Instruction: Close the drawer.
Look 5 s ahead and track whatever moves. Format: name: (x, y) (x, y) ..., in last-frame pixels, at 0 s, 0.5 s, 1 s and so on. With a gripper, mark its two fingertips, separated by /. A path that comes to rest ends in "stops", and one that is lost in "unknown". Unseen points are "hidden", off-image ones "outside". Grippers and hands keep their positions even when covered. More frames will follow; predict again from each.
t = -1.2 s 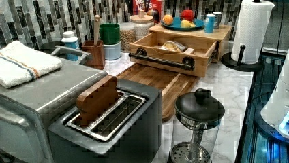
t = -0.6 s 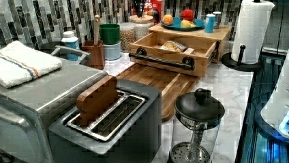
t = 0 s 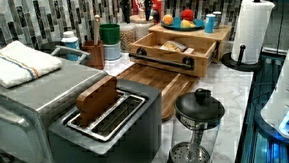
wooden drawer with black handle: (174, 53) (174, 53) (174, 53) (174, 52) (175, 52) (176, 51) (179, 48) (184, 44) (189, 40) stops
black robot gripper: (128, 23)/(148, 21) (129, 37)/(144, 33) (135, 60)/(141, 57) (142, 68)/(144, 66) (149, 65)/(151, 64) (156, 63)/(158, 62) (160, 60)/(162, 59) (167, 54)/(168, 53) (173, 49)/(174, 48) stops

